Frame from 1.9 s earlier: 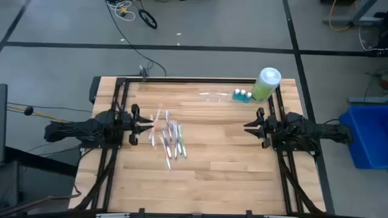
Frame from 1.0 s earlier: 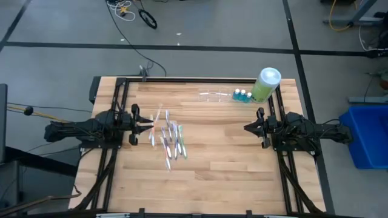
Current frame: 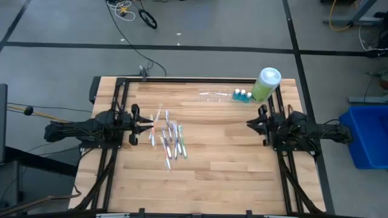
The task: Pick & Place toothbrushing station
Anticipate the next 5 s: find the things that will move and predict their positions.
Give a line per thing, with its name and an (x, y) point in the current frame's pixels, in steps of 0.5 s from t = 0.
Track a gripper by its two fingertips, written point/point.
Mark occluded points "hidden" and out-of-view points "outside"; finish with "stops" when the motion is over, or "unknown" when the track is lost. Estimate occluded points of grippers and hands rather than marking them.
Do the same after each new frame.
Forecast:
green toothbrush: (182, 142) (182, 142) (182, 142) (182, 142) (183, 141) (183, 141) (184, 141) (187, 138) (195, 126) (200, 85) (203, 76)
robot's left gripper: (153, 122)/(153, 126) (153, 122)/(153, 125) (152, 119)/(151, 122) (154, 123)/(153, 126) (157, 125)/(157, 128) (161, 127)/(161, 130) stops
robot's right gripper: (248, 124)/(247, 121) (250, 113)/(249, 111) (216, 125)/(216, 123) (184, 140)/(187, 136) (178, 142)/(181, 138) (181, 142)/(185, 138) (182, 141)/(184, 139) (184, 138)/(184, 138) (195, 117)/(195, 117) (201, 85)/(201, 84) (204, 78)/(205, 78)

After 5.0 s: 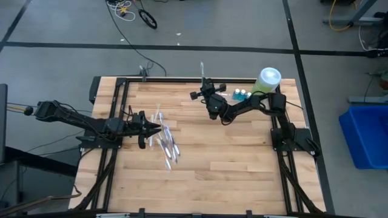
green toothbrush: (203, 76) (203, 75) (203, 73) (202, 75) (201, 81) (200, 84) stops
robot's left gripper: (161, 126)/(161, 129) (161, 126)/(161, 129) (161, 126)/(161, 129) (161, 126)/(161, 129) (161, 126)/(161, 129) (161, 126)/(161, 129) (161, 127)/(162, 130) (149, 133)/(151, 135) (146, 129)/(150, 132) (150, 124)/(154, 127) (153, 125)/(154, 126)
robot's right gripper: (204, 78)/(205, 78) (204, 80)/(205, 79) (205, 73)/(205, 73) (203, 76)/(204, 76) (203, 84)/(206, 83) (199, 94)/(203, 92) (196, 130)/(199, 126) (208, 147)/(209, 145) (207, 142)/(207, 142) stops

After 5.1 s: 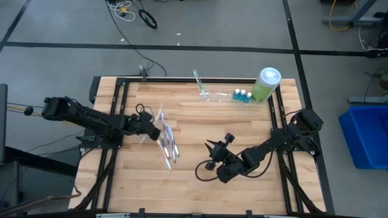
orange toothbrush: (148, 130) (152, 125) (173, 134) (189, 132) (199, 131) (200, 131) (204, 132) (209, 129) (208, 127) (208, 129) (209, 136)
robot's left gripper: (154, 125)/(154, 126) (156, 122)/(157, 122) (177, 135)/(178, 135) (199, 134)/(199, 135) (201, 130)/(201, 130) (201, 130)/(201, 131) (195, 129)/(195, 136) (193, 129)/(195, 136) (204, 126)/(208, 135) (204, 127)/(206, 130) (206, 132)/(206, 134)
robot's right gripper: (205, 143)/(207, 140) (205, 141)/(206, 139) (206, 146)/(207, 144) (201, 148)/(204, 141) (194, 135)/(199, 128) (197, 132)/(197, 131) (200, 136)/(200, 136) (204, 127)/(205, 126) (204, 126)/(204, 125) (203, 127)/(203, 126) (200, 133)/(203, 129)

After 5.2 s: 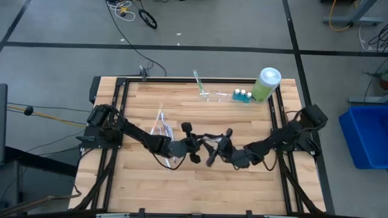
orange toothbrush: (209, 139) (211, 149) (212, 156) (212, 154) (213, 150) (214, 131) (216, 96) (215, 83) stops
robot's left gripper: (206, 136)/(207, 138) (207, 147)/(206, 149) (207, 155)/(206, 158) (207, 155)/(207, 157) (208, 149)/(206, 155) (187, 119)/(188, 130) (183, 127)/(186, 136) (185, 132)/(187, 140) stops
robot's right gripper: (201, 140)/(205, 134) (207, 155)/(210, 146) (210, 156)/(212, 147) (205, 157)/(208, 150) (208, 153)/(208, 151) (209, 132)/(210, 131) (214, 89)/(216, 88) (215, 78)/(216, 78) (214, 83)/(216, 83) (212, 83)/(219, 83) (212, 83)/(220, 80)

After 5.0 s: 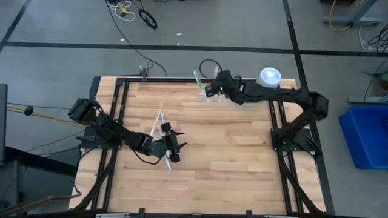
orange toothbrush: (164, 154) (164, 154) (164, 154) (164, 154) (164, 154) (141, 155) (135, 156) stops
purple toothbrush: (164, 144) (164, 144) (164, 144) (164, 144) (164, 144) (160, 139) (168, 136) (186, 134) (195, 136) (200, 137) (204, 138)
purple toothbrush: (165, 128) (165, 128) (165, 128) (165, 128) (165, 128) (170, 125) stops
robot's left gripper: (185, 133)/(187, 142) (167, 127)/(171, 135) (158, 127)/(163, 132) (156, 134)/(162, 137) (160, 133)/(164, 136) (163, 132)/(163, 132) (171, 130)/(171, 130) (191, 129)/(191, 129) (198, 132)/(198, 132) stops
robot's right gripper: (212, 83)/(220, 80) (200, 120)/(204, 115) (198, 136)/(202, 132) (197, 137)/(201, 133) (198, 136)/(201, 132) (198, 138)/(202, 135) (200, 142)/(202, 139) (195, 151)/(197, 145) (194, 143)/(197, 135) (191, 138)/(192, 134) (195, 138)/(195, 138)

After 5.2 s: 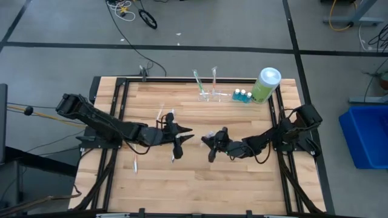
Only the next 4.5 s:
purple toothbrush: (207, 138) (225, 118) (233, 88) (229, 84) (224, 85) stops
robot's left gripper: (192, 130)/(193, 134) (184, 132)/(185, 137) (180, 133)/(182, 137) (180, 133)/(182, 138) (181, 134)/(182, 138) (181, 134)/(182, 138) (181, 134)/(182, 138) (181, 135)/(182, 139) (177, 150)/(177, 155) (158, 167)/(158, 171)
robot's right gripper: (202, 138)/(202, 138) (221, 117)/(221, 116) (229, 83)/(229, 83) (221, 84)/(221, 83) (221, 86)/(222, 86) (222, 84)/(227, 82) (220, 85)/(224, 82) (205, 127)/(206, 124) (198, 160)/(198, 159) (195, 164)/(195, 162)

